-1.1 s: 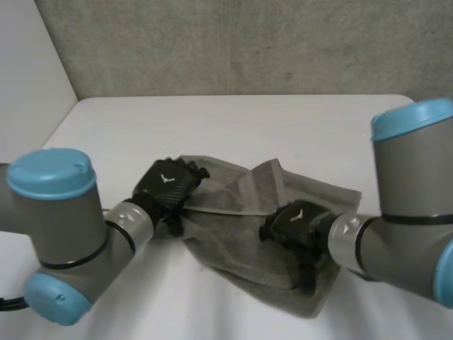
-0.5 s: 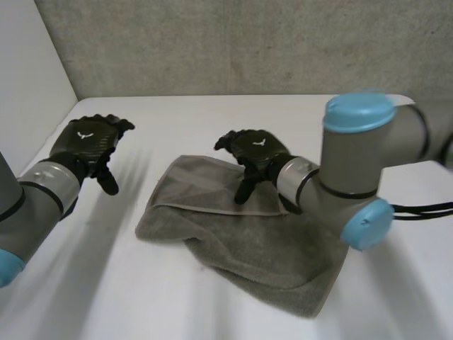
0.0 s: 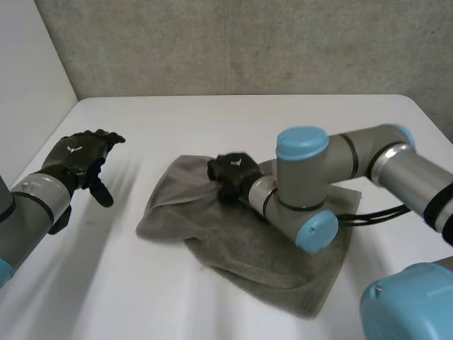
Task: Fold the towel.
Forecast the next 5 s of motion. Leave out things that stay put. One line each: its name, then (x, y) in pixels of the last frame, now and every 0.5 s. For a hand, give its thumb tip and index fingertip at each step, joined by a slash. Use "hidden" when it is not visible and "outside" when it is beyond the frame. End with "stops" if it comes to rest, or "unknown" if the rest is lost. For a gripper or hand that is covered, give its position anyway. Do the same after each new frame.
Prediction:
gray towel: (256, 227) (264, 199) (274, 175) (287, 171) (277, 191) (263, 204) (250, 167) (238, 118) (241, 182) stops
left robot hand: (108, 203)/(124, 140) (157, 193)/(176, 132) (198, 184)/(220, 124) (207, 179)/(226, 117) (201, 175)/(215, 117) (177, 183)/(187, 156) (163, 165)/(173, 145) (152, 140)/(163, 122) (163, 222)/(178, 197) (120, 213)/(132, 187) (115, 210)/(125, 191)
right robot hand: (224, 197)/(212, 177) (260, 135)/(245, 114) (293, 82)/(276, 59) (309, 78)/(292, 50) (304, 115)/(286, 91) (315, 158)/(300, 140) (321, 148)/(306, 131) (325, 125)/(311, 106) (328, 227)/(312, 210) (335, 233)/(321, 215) (342, 226)/(328, 207)

